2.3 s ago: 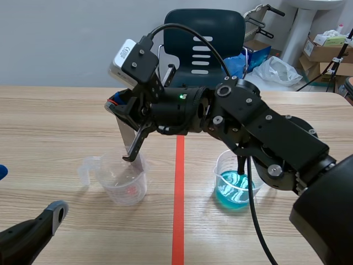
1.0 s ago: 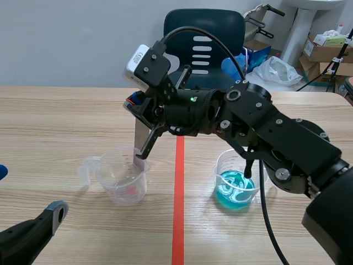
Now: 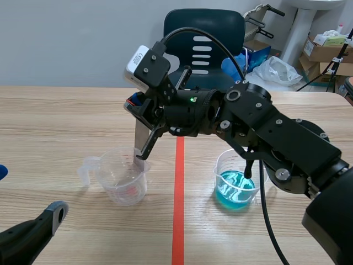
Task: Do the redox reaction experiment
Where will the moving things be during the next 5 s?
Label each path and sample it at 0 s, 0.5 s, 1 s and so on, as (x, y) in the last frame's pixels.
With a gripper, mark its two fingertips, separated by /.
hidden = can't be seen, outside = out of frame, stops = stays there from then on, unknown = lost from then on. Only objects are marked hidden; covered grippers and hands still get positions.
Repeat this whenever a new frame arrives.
metal strip with red tape tab: (141, 140) (142, 126) (143, 113) (143, 107) (142, 99) (148, 77) (174, 45) (174, 40) (135, 73) (130, 93) (124, 112)
robot's right gripper: (130, 105)/(130, 105) (138, 96)/(138, 95) (128, 62)/(129, 61) (125, 52)/(126, 51) (129, 43)/(130, 42) outside outside outside outside (65, 54)/(65, 52) (87, 77)/(87, 75)

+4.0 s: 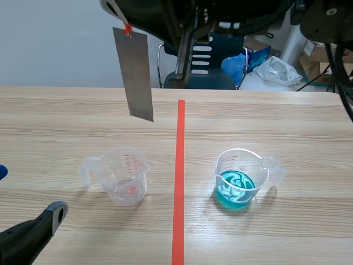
metal strip with red tape tab: (135, 73) (130, 93) (124, 112) (119, 132) (120, 150) (115, 166) (109, 183) stops
robot's right gripper: outside (65, 54)/(65, 52) (87, 77)/(87, 75) (89, 83)/(90, 82) (92, 115)/(92, 113) (77, 144)/(77, 142) (72, 185)/(76, 158) (78, 187)/(91, 124) stops

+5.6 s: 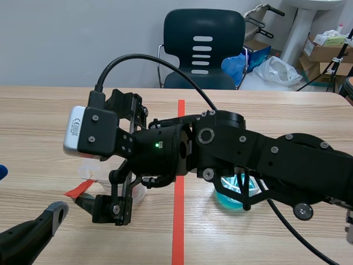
robot's left gripper: (5, 173)/(59, 203) (5, 173)/(59, 203) (5, 173)/(59, 203) (5, 173)/(59, 203) (5, 173)/(59, 203) (3, 172)/(57, 201) outside/(46, 166) outside/(32, 151) outside/(33, 130) stops
robot's right gripper: (76, 187)/(91, 124) (76, 187)/(91, 124) (76, 187)/(91, 124) (76, 187)/(91, 124) (78, 185)/(92, 118) (115, 172)/(133, 98) (213, 101)/(250, 47) (284, 38)/outside (286, 50)/(302, 41) (244, 100)/(255, 91) (245, 104)/(256, 94)

